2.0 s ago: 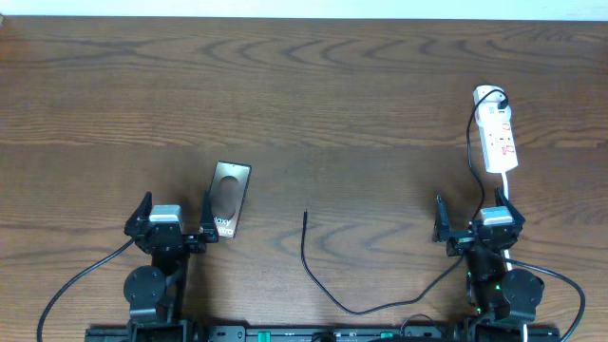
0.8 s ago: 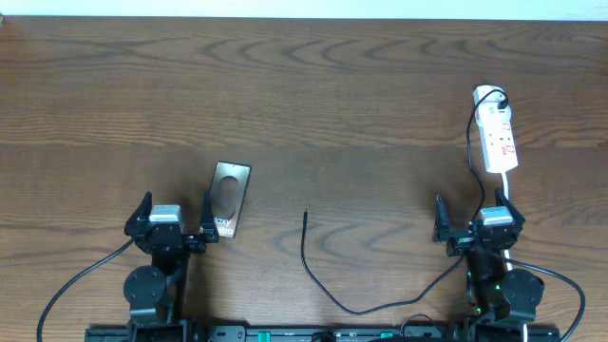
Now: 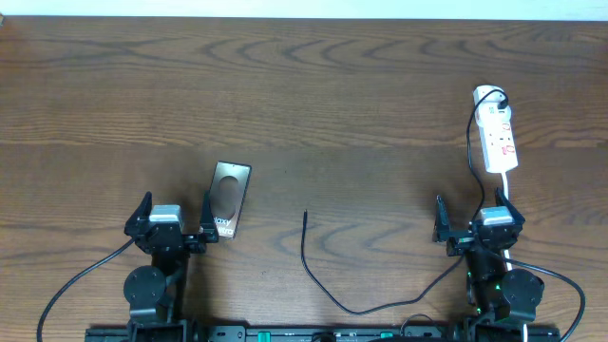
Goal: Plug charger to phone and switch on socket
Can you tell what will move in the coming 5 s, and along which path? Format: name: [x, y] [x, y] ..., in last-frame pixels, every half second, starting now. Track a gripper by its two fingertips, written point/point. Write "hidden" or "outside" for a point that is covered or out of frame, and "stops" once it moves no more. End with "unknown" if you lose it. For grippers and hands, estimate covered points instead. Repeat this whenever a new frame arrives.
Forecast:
robot's left gripper: [152, 194]/[205, 195] [152, 194]/[205, 195] [152, 194]/[205, 195] [152, 194]/[205, 195] [136, 178]/[196, 182] [116, 89]/[182, 97] [157, 119]/[208, 122] [173, 127]/[204, 128] [166, 146]/[214, 146] [187, 166]/[232, 170] [195, 190]/[237, 194]

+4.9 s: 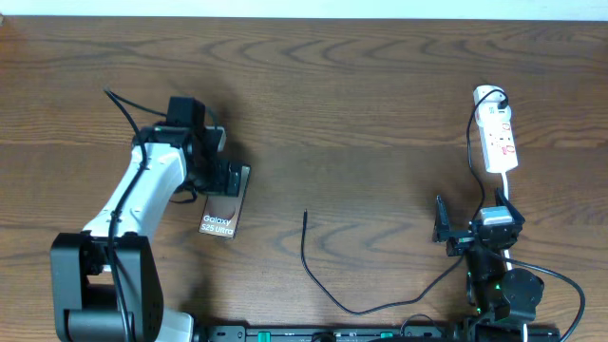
robot's left gripper: [194, 184]/[237, 188] [198, 193]/[239, 197] [204, 194]/[244, 200] [203, 191]/[243, 198] [208, 192]/[248, 202] [207, 193]/[247, 203] [207, 193]/[247, 203] [209, 193]/[246, 202] stops

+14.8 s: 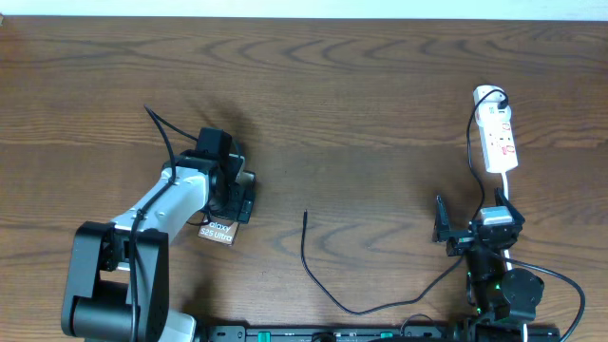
robot's left gripper: [206, 205]/[245, 215] [207, 204]/[245, 214] [207, 204]/[245, 214] [207, 201]/[246, 211] [211, 201]/[242, 209] [211, 201]/[242, 209] [211, 201]/[242, 209] [210, 200]/[241, 207] [210, 198]/[242, 205] [210, 198]/[242, 205] [212, 192]/[244, 199]

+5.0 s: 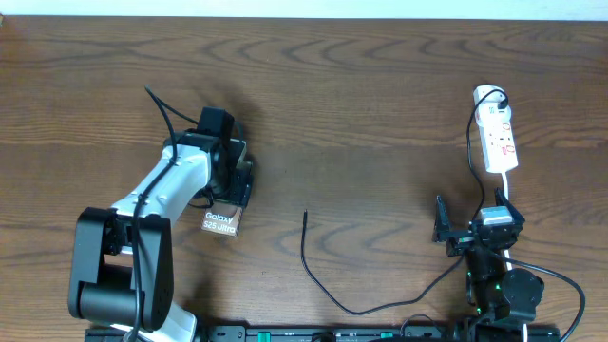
Galaxy S25 Ultra phone: [228, 197] [227, 201] [228, 206] [229, 209] [229, 212] [228, 213] [226, 213] [228, 215] stops
robot's left gripper: [212, 192]/[244, 199] [213, 198]/[244, 205] [209, 200]/[246, 209] [207, 204]/[247, 213] [207, 209]/[247, 218] [208, 209]/[245, 219] [214, 210]/[241, 218] [210, 210]/[245, 220] stops

